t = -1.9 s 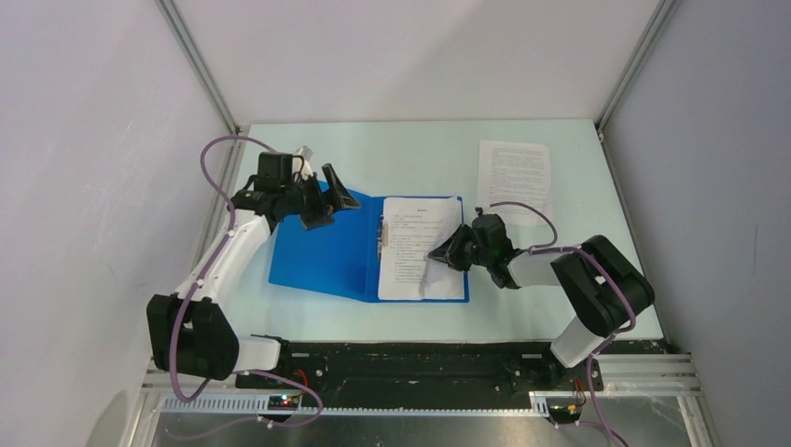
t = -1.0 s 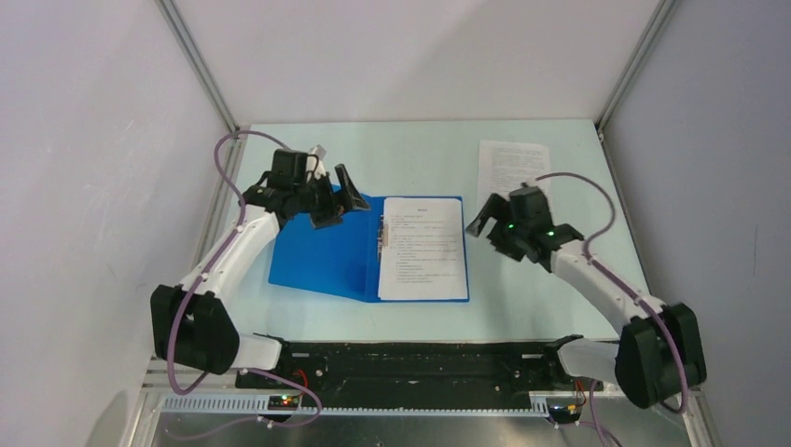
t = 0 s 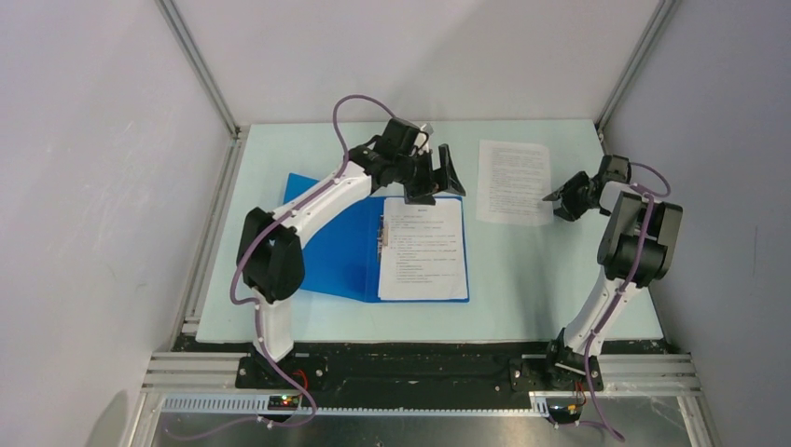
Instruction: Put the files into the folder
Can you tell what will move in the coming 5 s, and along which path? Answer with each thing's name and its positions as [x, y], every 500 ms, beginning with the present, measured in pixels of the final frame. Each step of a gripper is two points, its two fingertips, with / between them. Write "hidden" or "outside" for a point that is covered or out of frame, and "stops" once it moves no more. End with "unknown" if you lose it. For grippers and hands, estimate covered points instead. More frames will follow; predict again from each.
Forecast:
printed sheet with dense text: [514, 183] [518, 166] [508, 101] [441, 184] [428, 242] [424, 245] stops
robot's left gripper: [437, 202]/[464, 193] [405, 205]/[433, 193] [346, 183]/[370, 164] [324, 198]/[347, 178] [325, 210]/[349, 189] [326, 213]/[349, 192] [326, 214]/[349, 194] [326, 213]/[349, 192] [331, 213]/[354, 193] [356, 229]/[384, 214] [373, 229]/[404, 223]
robot's right gripper: [545, 199]/[552, 211] [552, 179]/[552, 179] [497, 72]/[497, 72] [471, 187]/[471, 187] [465, 255]/[465, 255] [457, 260]/[457, 260] [453, 264]/[453, 264] [452, 264]/[458, 268] [454, 259]/[474, 271] [471, 254]/[471, 254] [462, 263]/[464, 263]

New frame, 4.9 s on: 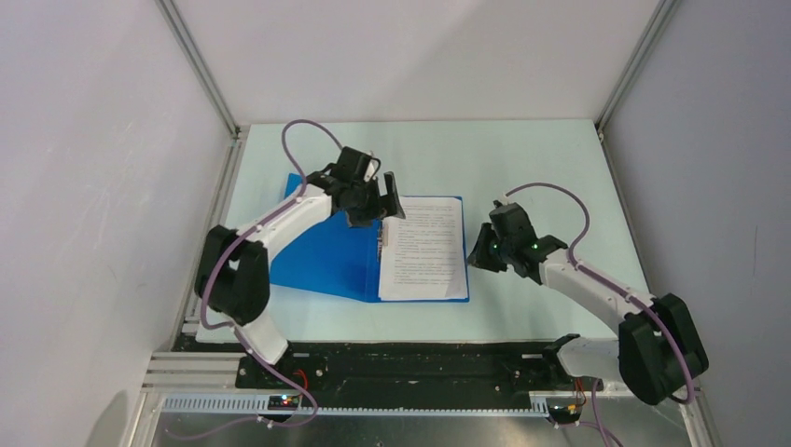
robot's left gripper: [373, 224]/[403, 216] [372, 227]/[403, 222] [369, 226]/[396, 215] [360, 235]/[386, 225] [356, 228]/[382, 217] [357, 208]/[383, 200] [371, 214]/[395, 213] [369, 221]/[390, 222] [373, 222]/[385, 223] stops
robot's right gripper: [467, 261]/[471, 262] [454, 279]/[456, 280] [459, 263]/[465, 263] [469, 268]/[470, 269] [465, 267]/[466, 267] [463, 251]/[465, 252] [450, 267]/[451, 267] stops

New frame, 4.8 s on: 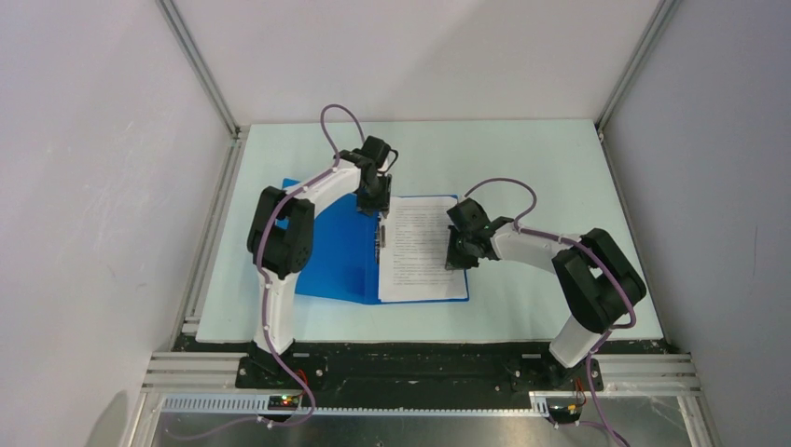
blue folder: [368, 247] [368, 247] [367, 247] [364, 250] [363, 251] [363, 252] [362, 254] [361, 260] stops
robot's left gripper: [373, 215]/[385, 216] [376, 219]/[381, 219] [376, 218]/[379, 217] [372, 222]/[375, 222] [370, 228]/[373, 228] [369, 239]/[373, 239] [372, 247]/[376, 248] [369, 254]/[379, 255] stops
robot's right gripper: [448, 266]/[448, 267] [446, 267]/[447, 267] [444, 267]/[444, 267] [442, 266]/[443, 266] [441, 265]/[442, 265] [441, 264]/[441, 264] [441, 264]/[441, 264] [440, 264]/[441, 264] [440, 264]/[441, 264] [434, 264]/[444, 266] [431, 254]/[447, 257]

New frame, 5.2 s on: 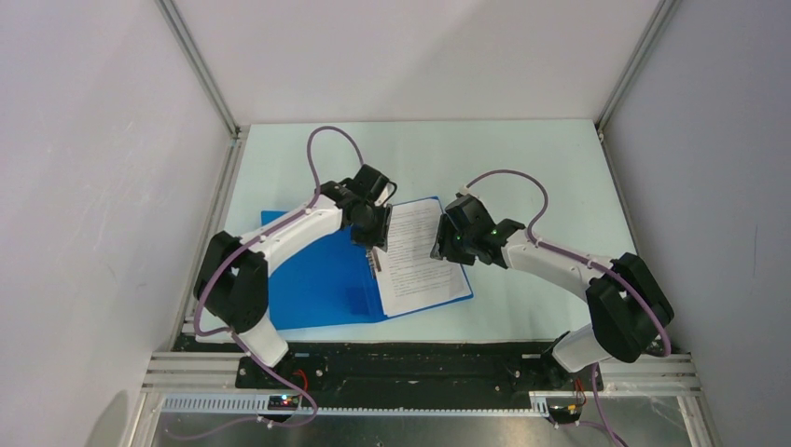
blue folder: [363, 263] [363, 263] [363, 263] [363, 263] [367, 262] [378, 257] [388, 253] stops
printed sheet with dense text: [417, 257] [417, 257] [417, 257] [417, 257] [419, 256] [430, 250] [439, 245] stops
robot's left gripper: [373, 247]/[386, 248] [370, 239]/[382, 240] [279, 232]/[313, 217] [248, 271]/[281, 251] [284, 285]/[314, 266] [308, 279]/[339, 263] [290, 249]/[322, 230] [293, 238]/[325, 221] [307, 240]/[337, 223] stops
robot's right gripper: [433, 254]/[449, 258] [433, 255]/[449, 258] [429, 252]/[446, 254] [436, 251]/[453, 253] [434, 252]/[451, 254] [417, 239]/[435, 239] [384, 244]/[400, 240] [389, 249]/[402, 246] [388, 244]/[397, 241] stops

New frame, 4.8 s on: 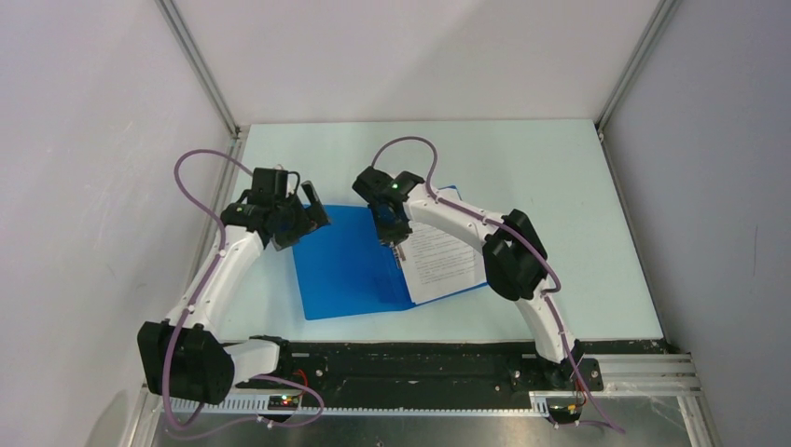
robot's left gripper: [299, 239]/[330, 222] [318, 237]/[347, 221] [325, 237]/[353, 222] [330, 240]/[358, 225] [332, 243]/[360, 228] [333, 244]/[360, 229] [333, 244]/[360, 229] [333, 244]/[361, 230] [319, 212]/[346, 195] [268, 266]/[287, 241] [292, 267]/[302, 255]
robot's right gripper: [390, 244]/[395, 243] [392, 246]/[395, 245] [397, 254]/[398, 253] [401, 259]/[402, 259] [401, 259]/[402, 259] [401, 260]/[402, 259] [402, 261]/[403, 261] [397, 262]/[406, 261] [428, 214]/[446, 215] [492, 238]/[510, 246] [489, 243]/[506, 251]

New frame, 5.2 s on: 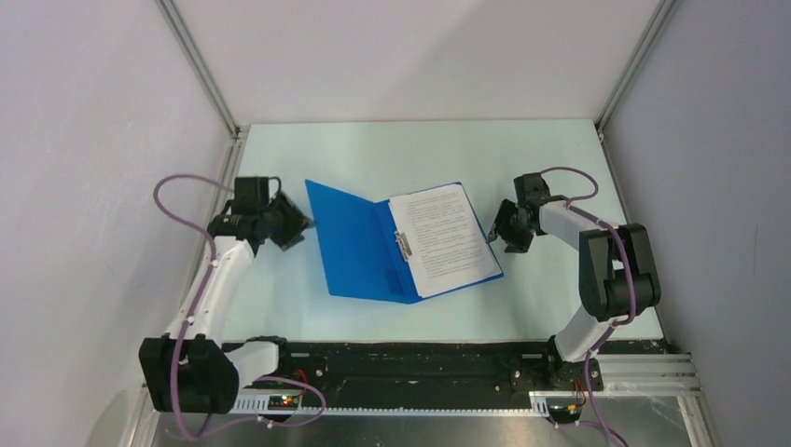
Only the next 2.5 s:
blue folder: [402, 243] [421, 241] [437, 242] [440, 242] [442, 237] [446, 229]
robot's left gripper: [304, 237]/[315, 225] [412, 207]/[429, 201] [420, 238]/[437, 233] [387, 223]/[405, 217] [372, 247]/[388, 243] [357, 206]/[379, 200]
robot's right gripper: [489, 241]/[506, 249] [482, 237]/[498, 246] [505, 234]/[521, 245] [497, 231]/[514, 240] [470, 247]/[485, 255] [495, 215]/[524, 231]

